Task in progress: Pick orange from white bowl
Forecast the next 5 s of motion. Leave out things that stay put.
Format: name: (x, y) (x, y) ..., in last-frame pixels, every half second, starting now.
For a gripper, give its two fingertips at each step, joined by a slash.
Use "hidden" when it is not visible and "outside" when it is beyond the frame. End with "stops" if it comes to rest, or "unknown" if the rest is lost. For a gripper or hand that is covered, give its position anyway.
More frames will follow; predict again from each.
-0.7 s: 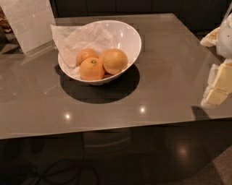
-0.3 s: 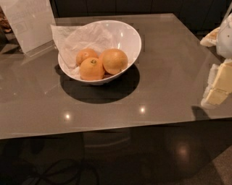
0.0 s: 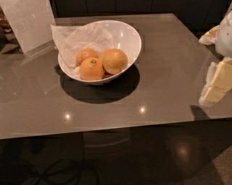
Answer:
gripper with cream fingers: (204, 104)/(200, 41) (181, 85)/(182, 29) (158, 69)/(163, 19) (140, 58)/(147, 14) (130, 56)/(139, 16) (121, 63)/(132, 25) (112, 69)/(125, 34) (106, 74)/(119, 42) (103, 74)/(116, 48) (104, 70)/(112, 51) (104, 69)/(112, 51)

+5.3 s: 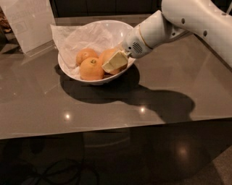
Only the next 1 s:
large orange: (115, 62) (116, 56) (117, 51)
gripper with cream fingers: (104, 69)/(112, 51) (106, 65)/(112, 43) (108, 61)/(112, 35)

